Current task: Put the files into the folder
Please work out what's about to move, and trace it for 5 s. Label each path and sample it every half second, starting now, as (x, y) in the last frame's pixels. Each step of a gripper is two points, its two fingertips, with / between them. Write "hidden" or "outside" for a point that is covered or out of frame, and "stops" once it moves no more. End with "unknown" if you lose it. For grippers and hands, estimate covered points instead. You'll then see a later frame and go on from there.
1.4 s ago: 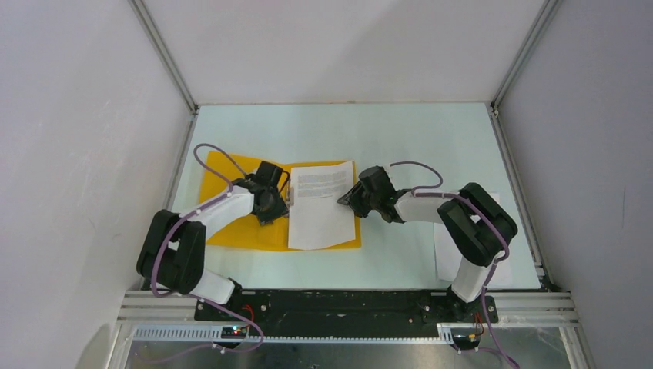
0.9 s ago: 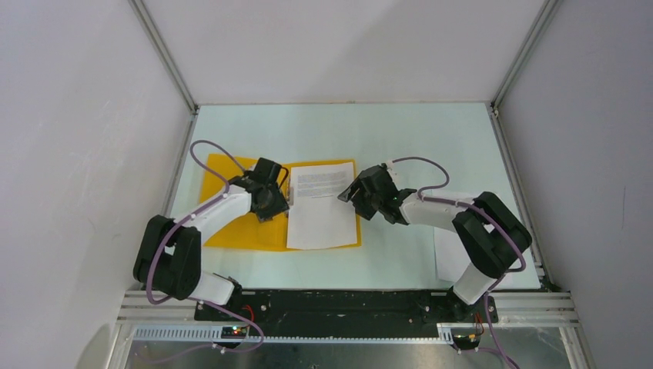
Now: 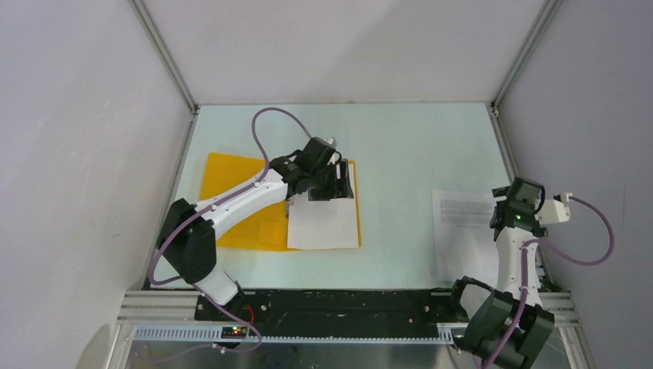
white printed sheet: (470, 236) (470, 236) (470, 236) (463, 233) (450, 228) (433, 221) (413, 214) (413, 214) (411, 211) (407, 208) (394, 197)
robot's left gripper: (330, 198)/(352, 196) (372, 213)/(392, 214) (379, 221)/(399, 222) (382, 221)/(402, 221) (383, 221)/(403, 220) (380, 222)/(400, 220) (368, 221)/(389, 217) (372, 220)/(393, 216) (378, 219)/(396, 216) (382, 218)/(387, 217) (375, 207)/(375, 207)
robot's right gripper: (503, 196)/(511, 226) (510, 232)/(512, 261) (517, 225)/(517, 254) (506, 223)/(508, 249) (495, 219)/(499, 246) (464, 207)/(470, 233) (449, 204)/(455, 231) (444, 209)/(454, 235) (434, 203)/(445, 228) (428, 200)/(439, 224) (422, 200)/(435, 222)

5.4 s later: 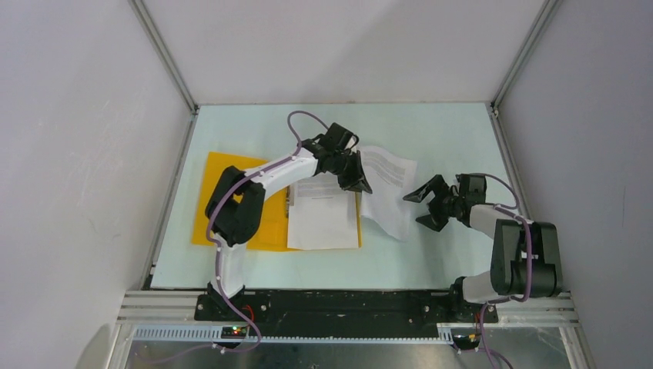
white printed sheet: (388, 192) (384, 190) (382, 193) (378, 193) (372, 187) (360, 179) (340, 202) (333, 211) (323, 204) stops
robot's left gripper: (372, 192)/(372, 192) (369, 184)/(369, 184) (368, 186)/(368, 186) (361, 200)/(361, 200) (342, 211)/(359, 204) (295, 190)/(311, 185) (277, 203)/(289, 199) (277, 221)/(279, 221) (281, 220)/(282, 220) (285, 226)/(285, 226) (284, 225)/(287, 224)
robot's right gripper: (404, 198)/(416, 219) (398, 196)/(407, 218) (388, 197)/(394, 219) (390, 206)/(393, 218) (393, 206)/(393, 206) (357, 162)/(357, 162) (351, 193)/(351, 193) (354, 216)/(354, 216) (343, 204)/(343, 204) (341, 206)/(341, 206) (338, 208)/(338, 208)

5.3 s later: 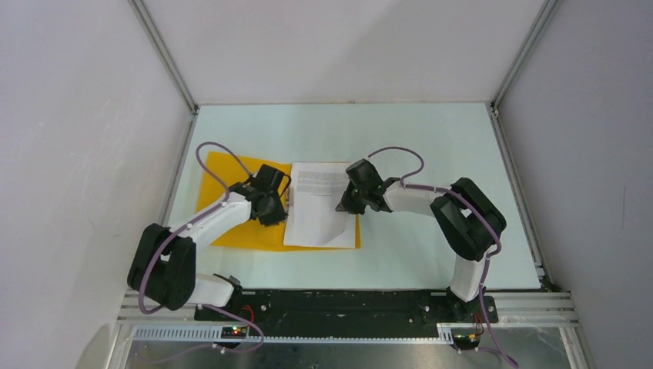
yellow folder: (279, 205) (279, 205) (279, 205) (279, 205) (279, 205) (279, 205) (288, 213) stops
white printed sheet: (321, 205) (321, 206) (322, 206) (322, 206) (322, 206) (322, 206) (333, 214) stops
robot's left gripper: (279, 222)/(283, 220) (278, 225)/(279, 224) (278, 221)/(282, 220) (275, 210)/(281, 208) (280, 194)/(284, 192) (283, 197)/(286, 196) (293, 206)/(295, 206) stops
robot's right gripper: (337, 209)/(337, 209) (334, 209)/(342, 213) (338, 203)/(355, 210) (343, 196)/(360, 203) (352, 185)/(368, 193) (351, 185)/(367, 194) (356, 188)/(370, 195) (362, 183)/(375, 189) (358, 178)/(367, 182) stops

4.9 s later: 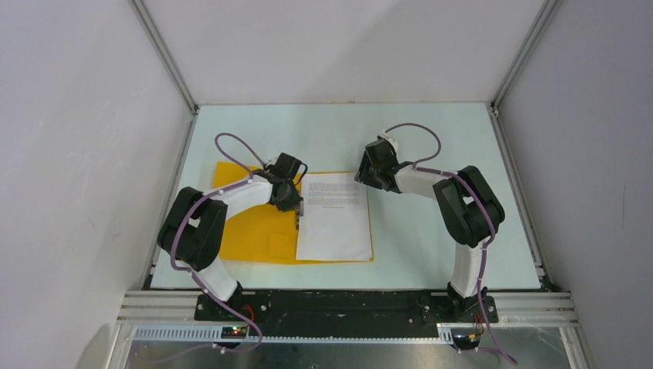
robot's left gripper: (295, 208)/(296, 207) (295, 208)/(296, 207) (295, 208)/(296, 207) (295, 208)/(296, 207) (294, 208)/(296, 207) (294, 208)/(296, 207) (294, 208)/(295, 207) (293, 208)/(295, 207) (293, 208)/(295, 207) (289, 212)/(293, 210) (284, 199)/(289, 197)
robot's right gripper: (356, 178)/(366, 181) (361, 182)/(379, 188) (363, 229)/(378, 233) (358, 235)/(370, 238) (355, 234)/(367, 237) (367, 210)/(378, 215) (360, 181)/(368, 185) (357, 178)/(366, 181) (356, 178)/(365, 181) (353, 176)/(365, 180) (327, 184)/(340, 185)

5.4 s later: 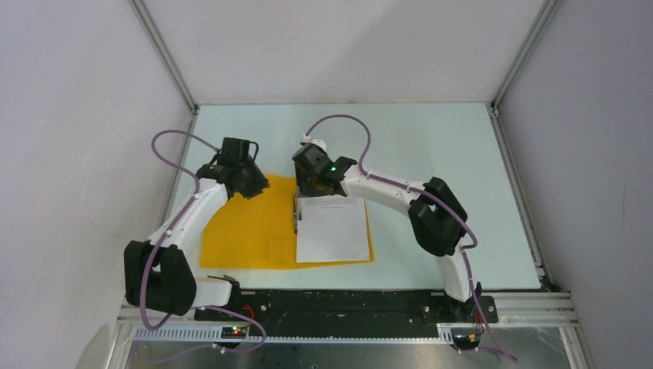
robot's left gripper: (262, 190)/(268, 186) (254, 198)/(261, 192) (253, 200)/(261, 194) (253, 200)/(260, 194) (253, 202)/(260, 196) (253, 202)/(260, 196) (254, 203)/(261, 197) (264, 208)/(271, 203) (282, 206)/(288, 202) (286, 210)/(292, 207) (288, 214)/(292, 211)
robot's right gripper: (300, 193)/(312, 192) (302, 207)/(312, 205) (297, 209)/(306, 208) (298, 211)/(303, 210) (298, 212)/(302, 211) (299, 213)/(300, 213) (302, 221)/(303, 221) stops

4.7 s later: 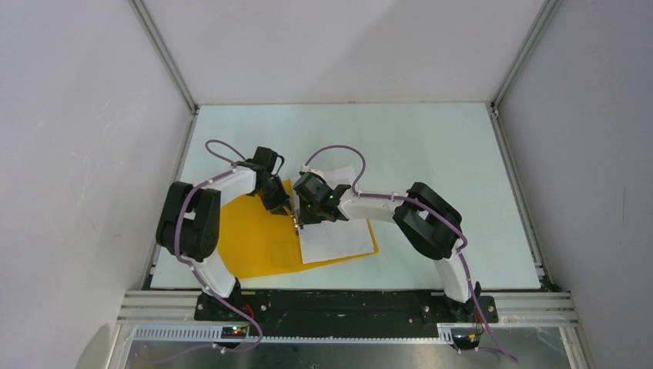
robot's right gripper: (301, 221)/(302, 221) (300, 220)/(303, 220) (298, 210)/(303, 210) (299, 210)/(303, 210) (298, 209)/(303, 209) (294, 209)/(299, 209) (292, 212)/(297, 212) (289, 215)/(296, 215) stops

